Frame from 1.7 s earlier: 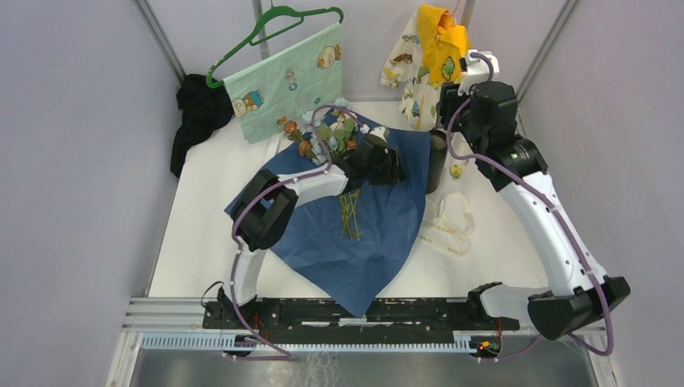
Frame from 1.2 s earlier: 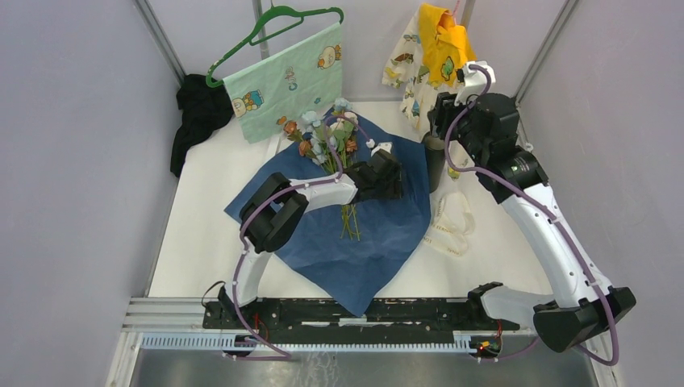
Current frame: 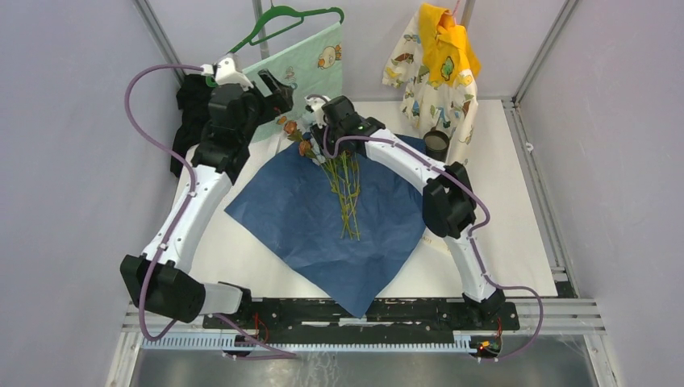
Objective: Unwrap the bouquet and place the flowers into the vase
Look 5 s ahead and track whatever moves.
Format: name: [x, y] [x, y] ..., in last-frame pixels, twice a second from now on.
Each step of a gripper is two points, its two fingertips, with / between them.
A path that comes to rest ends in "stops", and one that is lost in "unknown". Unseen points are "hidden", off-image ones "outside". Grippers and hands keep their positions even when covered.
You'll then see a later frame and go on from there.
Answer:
branched orange rose stem: [320, 166] [320, 167] [320, 167] [320, 168] [318, 174] [324, 181] [326, 180] [340, 179] [377, 210] [381, 221] [378, 228]
robot's left gripper: [264, 100]/[291, 89] [268, 110]/[293, 99] [268, 113]/[293, 102] [268, 115]/[292, 105] [268, 118]/[293, 107] [273, 120]/[297, 110] [276, 127]/[299, 117] [299, 144]/[316, 133] [303, 145]/[319, 133] stops
robot's right gripper: [323, 151]/[331, 146] [323, 165]/[328, 161] [319, 178]/[324, 173] [320, 174]/[326, 169] [325, 178]/[325, 178] [308, 167]/[308, 167] [311, 167]/[311, 167] [333, 156]/[333, 156] [375, 218]/[381, 214] [382, 228]/[395, 220] [372, 236]/[385, 227]

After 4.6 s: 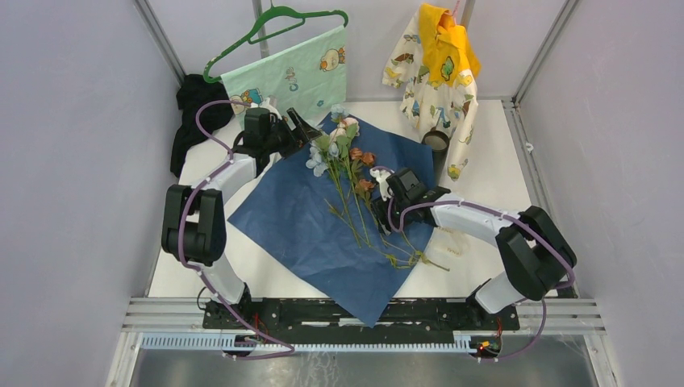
branched orange rose stem: [382, 224] [376, 230] [371, 225] [372, 218] [354, 153] [367, 110] [384, 97] [396, 93] [409, 90] [407, 89] [398, 93]
robot's left gripper: [304, 145]/[320, 134] [305, 147]/[321, 136] [306, 150]/[322, 139] [307, 150]/[323, 139] [298, 134]/[314, 123] [285, 133]/[303, 121] [264, 121]/[283, 107] [259, 119]/[280, 105] [282, 125]/[303, 114] [297, 131]/[319, 121] [299, 130]/[321, 121]
robot's right gripper: [380, 230]/[393, 222] [371, 238]/[384, 228] [373, 229]/[375, 227] [375, 222]/[375, 222] [374, 146]/[374, 146] [409, 78]/[409, 78] [420, 78]/[420, 78] [434, 97]/[434, 97] [435, 120]/[435, 120] [433, 124]/[450, 123] [428, 120]/[452, 119]

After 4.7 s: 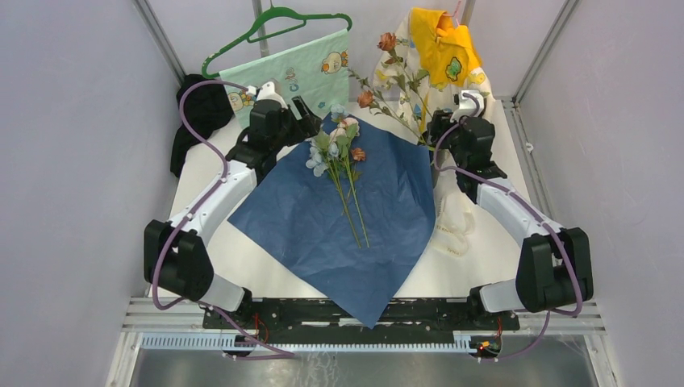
robot's left gripper: [298, 129]/[320, 120] [302, 132]/[323, 124] [302, 132]/[324, 124] [302, 132]/[324, 124] [302, 133]/[324, 125] [302, 133]/[324, 125] [305, 134]/[327, 126] [315, 141]/[335, 134] [330, 155]/[348, 150] [343, 164]/[357, 161] [341, 163]/[351, 162]
robot's right gripper: [429, 124]/[450, 122] [426, 112]/[455, 110] [417, 102]/[448, 93] [392, 92]/[420, 83] [410, 85]/[414, 83] [429, 104]/[429, 104] [419, 106]/[443, 100] [422, 90]/[456, 83] [464, 98]/[493, 95] [459, 111]/[473, 109] [462, 111]/[470, 110]

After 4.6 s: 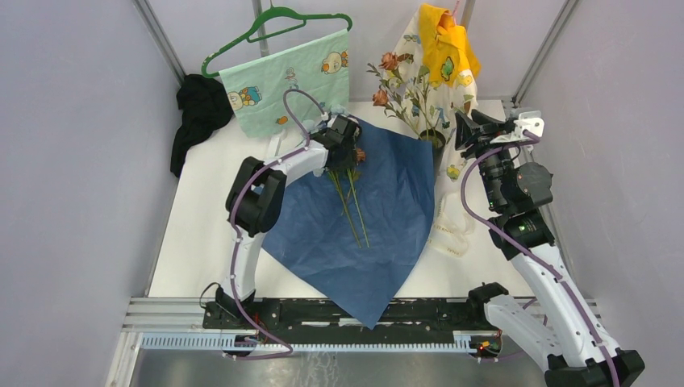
pink flower stem: [349, 172] [345, 173] [341, 173] [346, 123] [378, 74] [417, 58] [432, 60] [439, 64] [438, 70] [436, 73] [432, 72]
robot's left gripper: [338, 167]/[353, 165] [343, 164]/[350, 163] [340, 159]/[340, 159] [337, 114]/[337, 114] [387, 68]/[387, 68] [423, 43]/[423, 43] [439, 39]/[439, 39] [441, 72]/[441, 72] [436, 84]/[440, 88] [426, 101]/[440, 110] [410, 103]/[425, 112]
robot's right gripper: [459, 111]/[473, 109] [463, 112]/[470, 111] [465, 112]/[470, 111] [466, 115]/[469, 115] [480, 124]/[483, 124] [491, 131]/[493, 131] [495, 132]/[496, 132] [494, 132]/[496, 132] [491, 132]/[494, 132] [488, 132]/[495, 132] [472, 131]/[497, 131]

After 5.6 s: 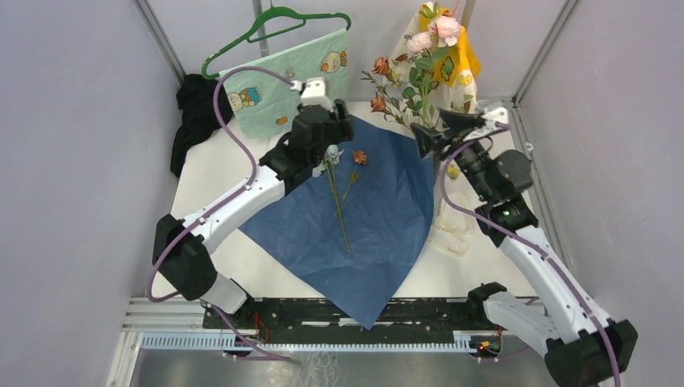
light blue flower stem: [328, 170] [328, 170] [328, 170] [329, 170] [328, 165] [326, 157] [336, 116] [396, 76] [429, 59] [450, 50] [447, 47]
robot's left gripper: [328, 120]/[349, 117] [242, 116]/[262, 102] [245, 119]/[265, 106] [249, 121]/[269, 108] [252, 122]/[271, 109] [254, 122]/[273, 110] [252, 122]/[272, 110] [263, 124]/[282, 113] [278, 127]/[296, 118] [283, 129]/[301, 121] [285, 128]/[303, 120]
robot's right gripper: [411, 124]/[438, 111] [328, 157]/[343, 143] [325, 182]/[332, 176] [325, 169]/[331, 164] [331, 173]/[334, 171] [330, 172]/[330, 172] [336, 130]/[336, 130] [396, 94]/[396, 94] [451, 61]/[451, 61] [447, 47]/[447, 47] [443, 45]/[443, 45]

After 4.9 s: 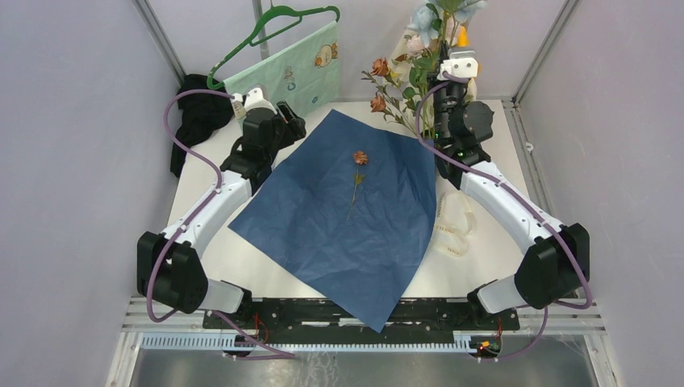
light blue flower stem: [447, 45] [450, 66] [450, 83] [451, 100] stops
short single orange rose: [356, 183] [356, 183] [356, 183] [356, 183] [356, 183] [356, 183] [355, 182] [354, 181] [353, 180] [365, 155] [397, 117]
robot's left gripper: [285, 128]/[303, 120] [288, 128]/[305, 121] [290, 128]/[307, 121] [294, 131]/[310, 125] [308, 136]/[323, 130] [352, 146]/[364, 144] [353, 163]/[363, 162] [355, 165]/[358, 165] [355, 166]/[355, 166] [360, 135]/[360, 135] [418, 89]/[418, 89]
robot's right gripper: [444, 40]/[444, 40] [439, 86]/[439, 86] [443, 111]/[443, 111] [431, 126]/[452, 124] [444, 129]/[473, 129] [456, 135]/[485, 134] [454, 136]/[483, 135] [454, 136]/[482, 136] [453, 138]/[480, 137] [460, 138]/[489, 137] [475, 139]/[506, 140]

